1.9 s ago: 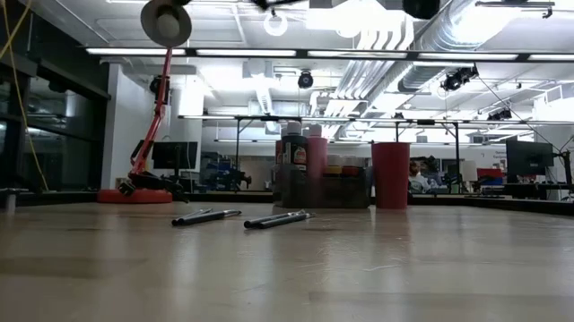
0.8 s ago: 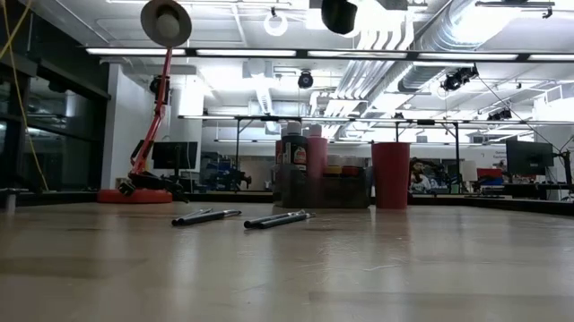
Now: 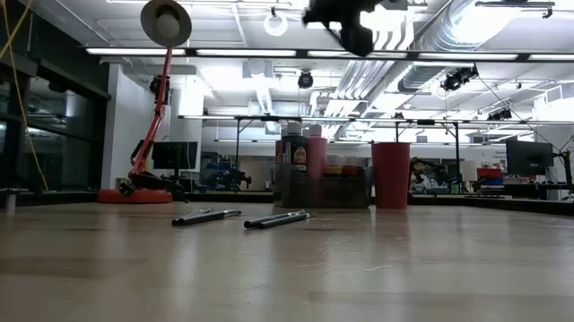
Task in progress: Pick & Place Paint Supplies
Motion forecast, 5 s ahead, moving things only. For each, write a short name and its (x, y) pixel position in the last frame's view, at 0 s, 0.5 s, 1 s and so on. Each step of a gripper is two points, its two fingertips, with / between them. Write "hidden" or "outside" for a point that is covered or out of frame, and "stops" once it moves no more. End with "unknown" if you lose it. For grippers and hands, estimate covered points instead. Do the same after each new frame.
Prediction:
black paintbrush: (195, 216) (195, 216) (195, 216) (195, 216) (195, 216) (195, 216) (195, 216) (195, 216) (203, 207) (244, 165) (285, 124)
black paintbrush: (188, 216) (188, 216) (188, 216) (188, 216) (188, 216) (188, 216) (188, 216) (188, 216) (180, 216) (141, 216) (102, 215)
robot's left gripper: outside (244, 8)/(242, 19) (198, 71)/(200, 81) (164, 127)/(172, 132) (159, 144)/(172, 148) (177, 176)/(191, 178) (204, 194)/(220, 193) (207, 202)/(226, 201) (200, 213)/(215, 213) (204, 214)/(204, 214) (249, 171)/(249, 171)
robot's right gripper: (303, 18)/(303, 19) (352, 71)/(352, 71) (369, 112)/(369, 112) (374, 123)/(380, 123) (375, 107)/(389, 111) (389, 90)/(403, 96) (390, 92)/(403, 99) (389, 93)/(403, 99) (390, 95)/(404, 101) stops

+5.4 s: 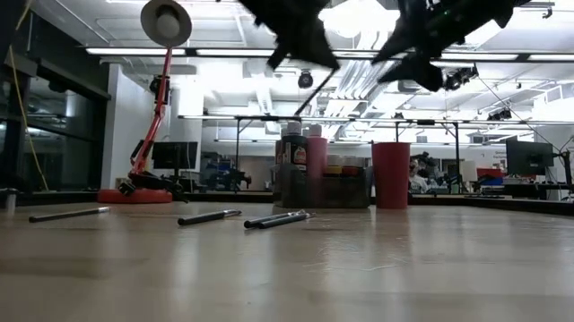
black paintbrush: (317, 90) (336, 39) (338, 30) (338, 43) (379, 96) (390, 126) hidden hidden hidden hidden hidden
black paintbrush: (70, 215) (38, 214) (18, 213) (9, 213) (18, 213) (31, 214) (45, 214) (60, 215) (76, 215) (93, 215) (110, 215)
robot's left gripper: (337, 62)/(337, 62) outside outside outside (314, 21)/(319, 18) (274, 77)/(280, 77) (200, 104)/(208, 108) (137, 110)/(153, 123) (100, 169)/(125, 177) (107, 196)/(136, 200) (132, 200)/(155, 201)
robot's right gripper: (370, 67)/(377, 83) outside/(353, 21) (333, 6)/(334, 23) (335, 24)/(335, 25) (373, 72)/(374, 73) (382, 108)/(383, 108) (378, 120)/(385, 121) (383, 121)/(398, 124) (382, 116)/(396, 121) stops

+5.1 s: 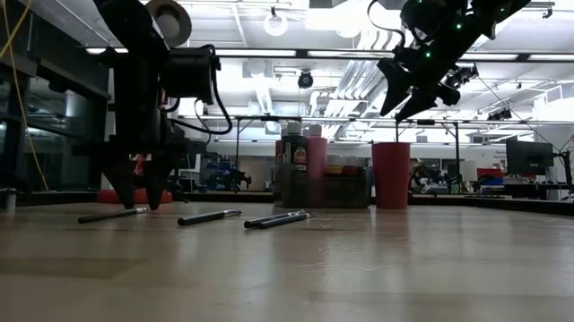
black paintbrush: (113, 216) (115, 216) (118, 216) (118, 216) (132, 202) (154, 179) (213, 122) (263, 54) (283, 27) (287, 25) (291, 30)
robot's left gripper: (132, 200)/(154, 201) (149, 200)/(171, 198) (139, 206)/(161, 206) (129, 214)/(149, 215) (135, 216)/(138, 216) (169, 192)/(169, 192) (268, 70)/(268, 70) outside outside outside outside
robot's right gripper: (381, 116)/(395, 121) (381, 116)/(395, 121) (382, 117)/(396, 122) (382, 117)/(396, 122) (383, 118)/(397, 123) (381, 118)/(395, 123) (358, 89)/(366, 104) (332, 3)/(330, 24) outside/(305, 16) outside/(285, 6) outside/(284, 0)

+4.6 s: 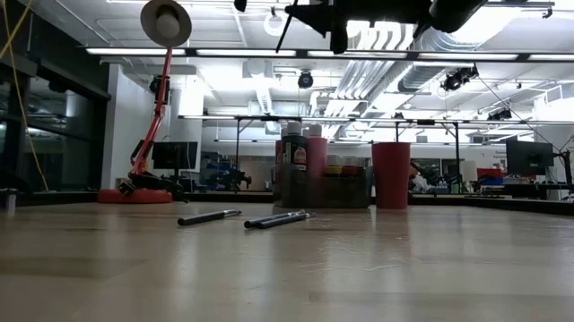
black paintbrush: (288, 24) (292, 31) (347, 72) hidden hidden hidden hidden hidden hidden hidden hidden
robot's left gripper: outside outside outside outside outside (266, 32)/(274, 25) (220, 128)/(232, 126) (222, 184)/(237, 185) (226, 191)/(243, 190) (229, 199)/(247, 198) (223, 219)/(230, 220)
robot's right gripper: outside/(285, 8) (284, 1)/(284, 2) (342, 52)/(343, 52) (376, 103)/(377, 103) (377, 118)/(380, 118) (374, 109)/(383, 111) (382, 77)/(391, 82) (383, 78)/(392, 83) stops

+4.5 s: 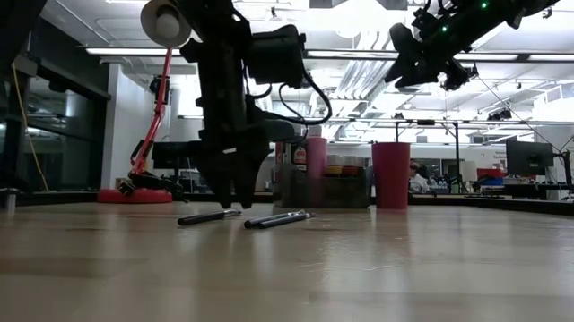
thick black paintbrush: (209, 217) (201, 216) (194, 215) (257, 133) (320, 51) (350, 33) (359, 59) (368, 84) (391, 117) (396, 137) hidden
robot's left gripper: (229, 199)/(247, 198) (223, 219)/(230, 220) (247, 207)/(247, 207) (341, 60)/(341, 60) outside outside outside (315, 6)/(320, 4) (287, 55)/(291, 56) (281, 65)/(287, 60) (258, 102)/(267, 95)
robot's right gripper: (385, 82)/(393, 87) (384, 83)/(392, 87) (381, 82)/(389, 87) (380, 63)/(385, 71) outside/(373, 10) outside/(346, 8) (344, 6)/(344, 7) (362, 63)/(363, 64) (386, 104)/(387, 105) (384, 130)/(390, 131) (392, 113)/(402, 116)

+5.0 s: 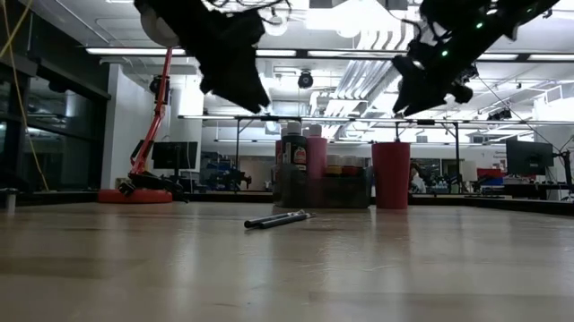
thick black paintbrush: (274, 218) (274, 218) (274, 218) (274, 218) (274, 218) (275, 219) (277, 220) (279, 221) (273, 221) (265, 220) (257, 220)
black paintbrush: (286, 221) (286, 221) (286, 221) (286, 221) (286, 221) (287, 221) (288, 221) (289, 222) (303, 223) (321, 224) (347, 224)
robot's left gripper: (258, 102)/(267, 95) (259, 122)/(270, 112) (271, 154)/(285, 146) (287, 177)/(303, 170) (286, 191)/(302, 186) (282, 194)/(299, 192) (284, 206)/(301, 204) (272, 211)/(287, 212) (273, 213)/(275, 213) (244, 204)/(246, 204) (232, 205)/(237, 206)
robot's right gripper: (392, 113)/(402, 116) (402, 83)/(410, 91) (402, 85)/(410, 92) (404, 87)/(412, 94) stops

